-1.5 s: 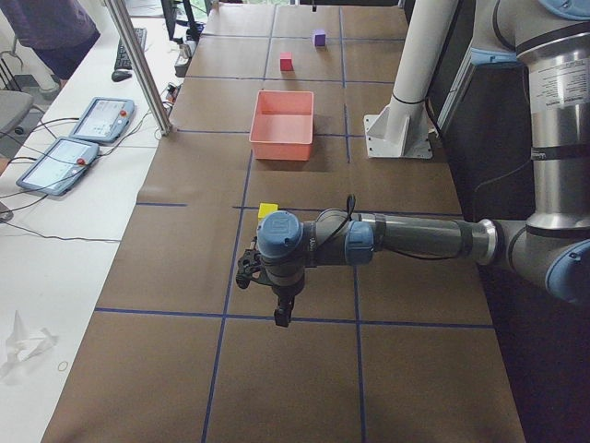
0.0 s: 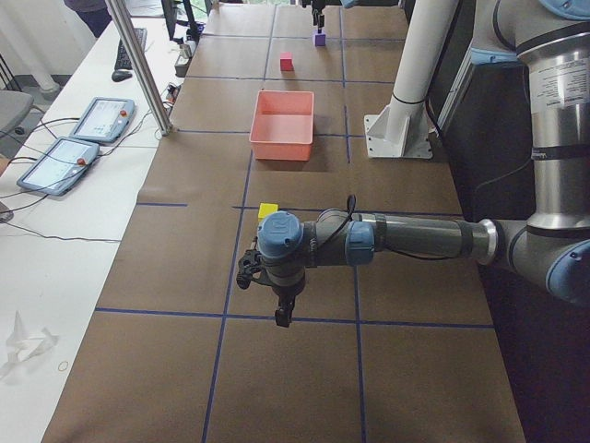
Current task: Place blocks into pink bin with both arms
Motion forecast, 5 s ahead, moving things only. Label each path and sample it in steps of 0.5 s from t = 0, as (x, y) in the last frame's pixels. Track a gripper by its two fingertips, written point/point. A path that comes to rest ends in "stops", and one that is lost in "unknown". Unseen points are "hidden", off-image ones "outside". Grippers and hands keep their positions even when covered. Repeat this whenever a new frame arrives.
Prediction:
purple block: (319, 38) (319, 38) (317, 39) (314, 40) (303, 43) (293, 47) (291, 71) (291, 94) (291, 101) (291, 108) (291, 113)
robot's left gripper: (288, 320)/(296, 287) (288, 320)/(296, 287) (289, 320)/(297, 287) (289, 321)/(297, 288) (289, 320)/(297, 287) (286, 316)/(295, 283) (280, 310)/(290, 278) (266, 301)/(280, 271) (253, 280)/(267, 251) (260, 250)/(270, 225) (262, 229)/(268, 207)
robot's right gripper: (320, 38)/(316, 32) (323, 42)/(318, 35) (323, 45)/(319, 39) (318, 46)/(314, 42) (305, 45)/(303, 41) (292, 46)/(293, 43) (289, 68)/(292, 64) (287, 93)/(292, 85) (281, 87)/(287, 78) (275, 58)/(277, 50) (276, 28)/(274, 21)

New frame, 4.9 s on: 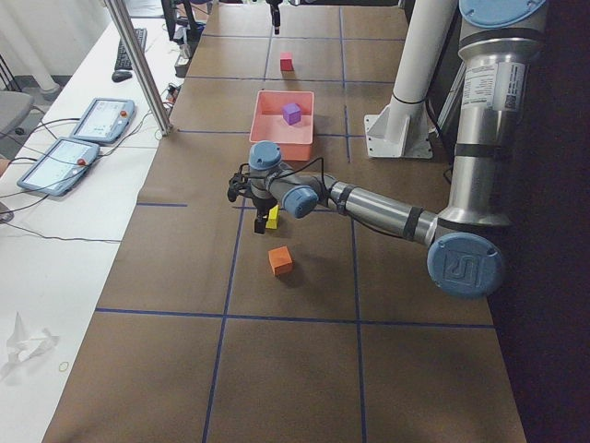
yellow block: (268, 215) (268, 215) (268, 215) (266, 200) (264, 184) (268, 170) (272, 156) (276, 142) stops
robot's left gripper: (262, 231)/(268, 208) (265, 220)/(270, 199) (268, 225)/(272, 205) (268, 224)/(271, 210) (265, 196)/(268, 184) (264, 139)/(266, 128) (281, 118)/(281, 105) (286, 121)/(287, 104) stops
robot's right gripper: (275, 31)/(273, 23) (283, 15)/(278, 8) (285, 14)/(281, 8) (286, 15)/(281, 8) (289, 15)/(284, 9) (292, 17)/(288, 11) (290, 24)/(286, 18) (285, 44)/(282, 37) (284, 54)/(282, 46) (286, 62)/(285, 54) (287, 70)/(286, 61)

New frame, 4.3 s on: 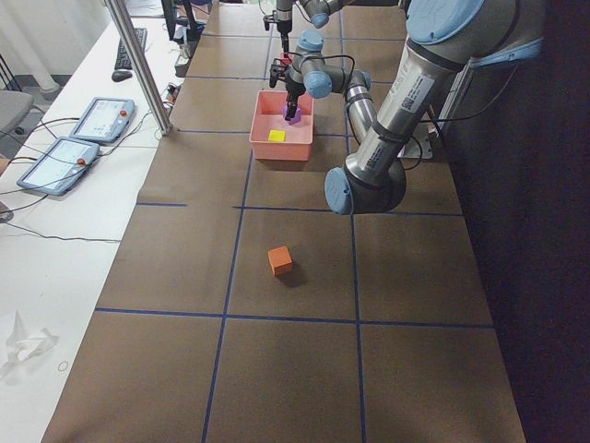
red block: (286, 62) (285, 62) (284, 62) (279, 67) (273, 72) (270, 82) hidden (276, 126) stops
robot's left gripper: (287, 120)/(288, 103) (287, 120)/(288, 103) (288, 122)/(289, 105) (288, 131)/(292, 115) (285, 151)/(294, 136) (280, 175)/(292, 159) (277, 197)/(290, 180) (288, 226)/(298, 206) (292, 245)/(290, 222) (286, 262)/(281, 239) (285, 270)/(281, 247)
robot's right gripper: (285, 59)/(283, 50) (287, 67)/(286, 58) (286, 71)/(284, 64) (280, 69)/(278, 63) (269, 71)/(270, 65) (268, 85)/(271, 79) (268, 109)/(274, 102) (267, 109)/(275, 99) (268, 88)/(274, 79) (268, 79)/(273, 71) (269, 79)/(274, 70)

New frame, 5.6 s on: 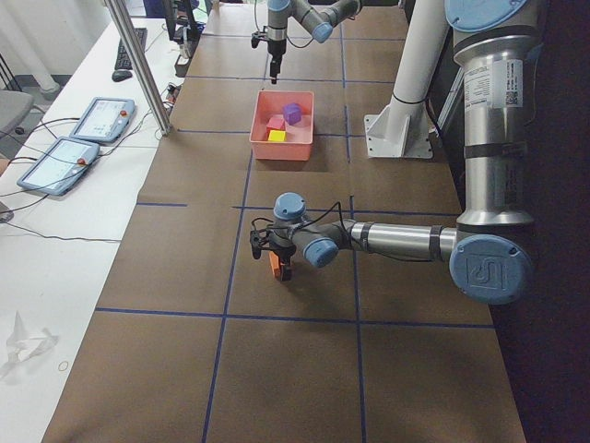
orange block: (280, 263) (279, 252) (274, 232) (266, 189) (265, 137) (278, 129) (293, 127) stops
robot's left gripper: (283, 278)/(280, 256) (283, 276)/(280, 259) (276, 246)/(275, 230) (261, 200)/(262, 185) (264, 150)/(265, 137) (286, 127)/(287, 116) (295, 123)/(298, 108) (278, 142)/(284, 126) (243, 198)/(256, 179) (245, 279)/(258, 250) (277, 314)/(285, 281)
robot's right gripper: (270, 79)/(274, 70) (271, 78)/(275, 70) (272, 76)/(276, 68) (275, 62)/(276, 54) (283, 38)/(280, 30) (294, 17)/(289, 11) (305, 11)/(300, 4) (314, 6)/outside stops

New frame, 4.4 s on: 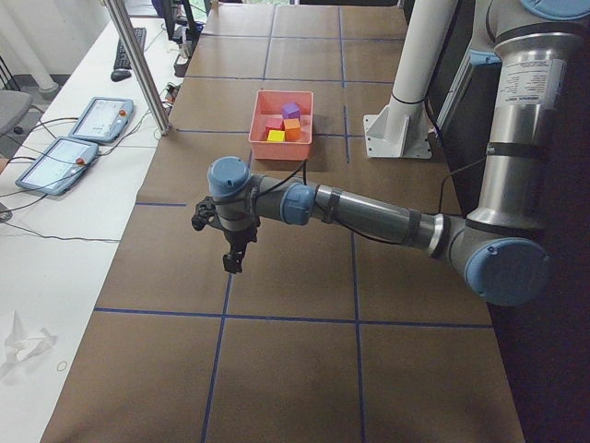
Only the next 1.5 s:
robot's left gripper: (240, 270)/(254, 243) (274, 311)/(282, 279) (282, 318)/(289, 285) (281, 317)/(289, 285)

